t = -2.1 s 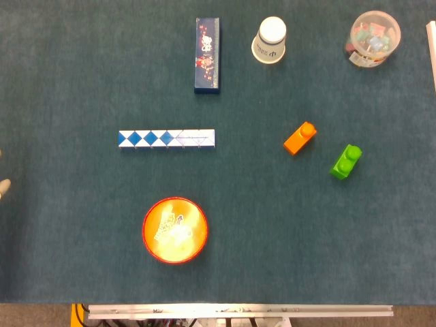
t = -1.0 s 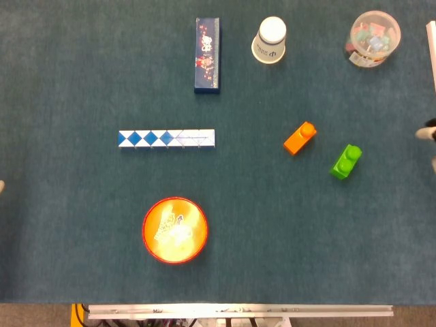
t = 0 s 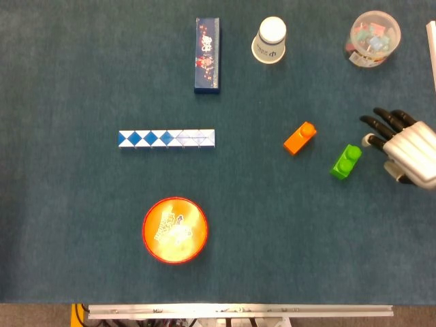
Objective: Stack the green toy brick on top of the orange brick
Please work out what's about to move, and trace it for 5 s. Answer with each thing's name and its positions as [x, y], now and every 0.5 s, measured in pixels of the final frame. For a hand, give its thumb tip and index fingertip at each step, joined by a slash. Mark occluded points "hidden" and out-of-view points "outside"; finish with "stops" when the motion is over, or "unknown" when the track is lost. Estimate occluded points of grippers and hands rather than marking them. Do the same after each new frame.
green toy brick: [346, 161] [346, 161] [346, 161] [346, 161] [346, 161] [348, 163] [347, 164] [339, 158] [319, 143] [308, 135] [301, 129]
right robot hand: [387, 165]/[364, 142] [382, 167]/[357, 138] [373, 166]/[347, 136] [365, 166]/[340, 137] [358, 170]/[333, 141] [356, 171]/[336, 149] [355, 169]/[339, 151] [348, 164]/[331, 145] [329, 149]/[312, 130] [318, 142]/[301, 124] [311, 136]/[296, 118]

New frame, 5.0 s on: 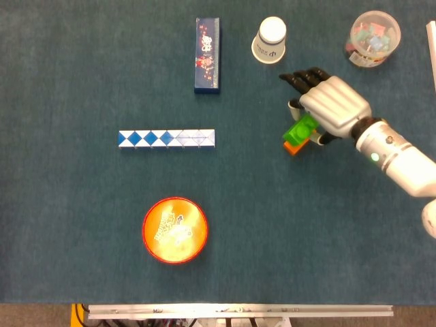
green toy brick: [301, 129] [305, 134] [305, 134] [304, 135] [309, 135] stops
right robot hand: [311, 136]/[296, 118] [314, 139]/[300, 122] [313, 140]/[299, 123] [313, 140]/[299, 124] [317, 140]/[303, 124] [318, 140]/[305, 124] [318, 140]/[298, 113] [317, 141]/[283, 96] [337, 137]/[303, 89] [402, 152]/[383, 105] outside

